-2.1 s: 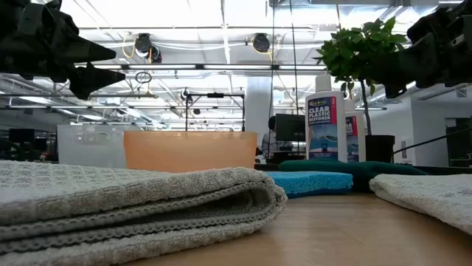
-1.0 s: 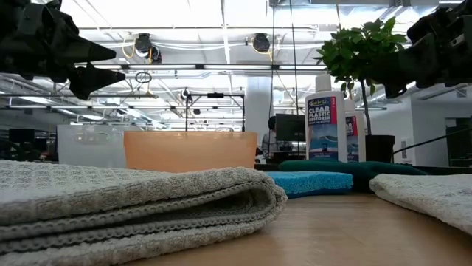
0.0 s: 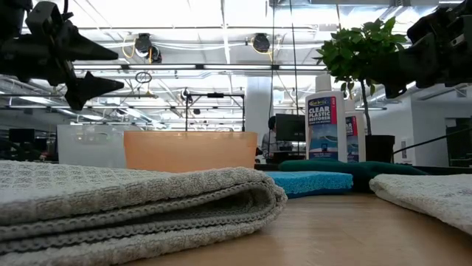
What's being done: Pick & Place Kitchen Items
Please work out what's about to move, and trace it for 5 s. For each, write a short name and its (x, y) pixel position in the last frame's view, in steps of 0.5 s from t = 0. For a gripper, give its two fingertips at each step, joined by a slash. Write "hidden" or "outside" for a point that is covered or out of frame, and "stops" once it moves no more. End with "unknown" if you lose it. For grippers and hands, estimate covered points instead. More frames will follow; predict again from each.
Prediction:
blue sponge: hidden hidden hidden hidden hidden hidden hidden hidden (122, 28) (139, 47) (122, 96)
robot's left gripper: (124, 84)/(118, 56) (70, 91)/(69, 59) outside outside outside outside outside (77, 37)/(77, 34) (145, 21)/(145, 20) (151, 49)/(152, 49) (130, 101)/(133, 100)

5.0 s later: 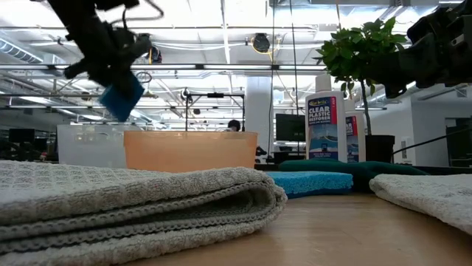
blue sponge: (122, 96) (117, 126) (122, 134) (121, 146) (119, 164) stops
robot's left gripper: (130, 101)/(133, 100) (124, 135)/(126, 135) (129, 143)/(132, 142) (130, 143)/(136, 142) (123, 141)/(142, 138) (109, 139)/(128, 140) (106, 127)/(127, 126) (128, 84)/(140, 61) (124, 11)/outside (102, 78)/(78, 53) (92, 132)/(77, 129)

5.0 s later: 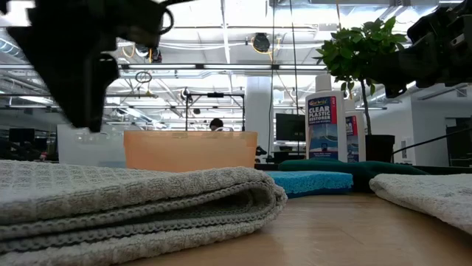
robot's left gripper: (92, 132)/(77, 129) (91, 163)/(85, 167) (84, 185)/(75, 189) (92, 187)/(85, 192) (96, 185)/(75, 195) (98, 186)/(87, 192) (99, 186)/(89, 192) (100, 185)/(91, 191) (96, 185)/(88, 192) (94, 186)/(90, 191) (97, 186)/(93, 189)

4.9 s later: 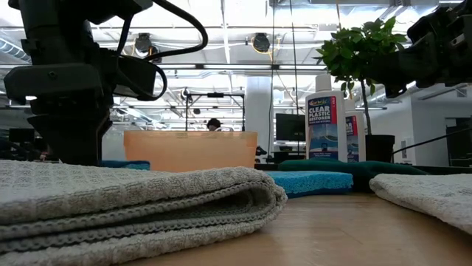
blue sponge: (91, 173) (91, 172) (89, 157) (86, 133) (86, 65) (72, 18) (85, 3) (93, 17) (107, 26) (122, 36) (128, 52)
robot's left gripper: (97, 186)/(93, 189) (97, 186)/(93, 190) (99, 168)/(93, 167) (98, 146)/(91, 138) (105, 84)/(93, 65) (97, 37)/(81, 12) (109, 11)/outside (111, 42)/(99, 22) (121, 32)/(116, 15) (133, 48)/(138, 38) (134, 59)/(141, 52)

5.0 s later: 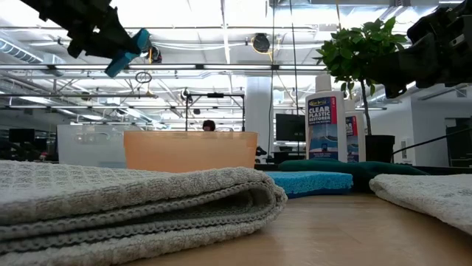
blue sponge: (128, 52) (133, 68) (127, 95) (124, 119) (124, 135) (125, 149) (125, 156) (124, 157) stops
robot's left gripper: (134, 59)/(141, 52) (138, 75)/(147, 70) (130, 105)/(140, 101) (127, 123)/(138, 120) (129, 141)/(141, 140) (128, 152)/(140, 152) (129, 157)/(141, 158) (128, 160)/(143, 161) (125, 158)/(147, 160) (132, 137)/(150, 139) (142, 113)/(158, 109)

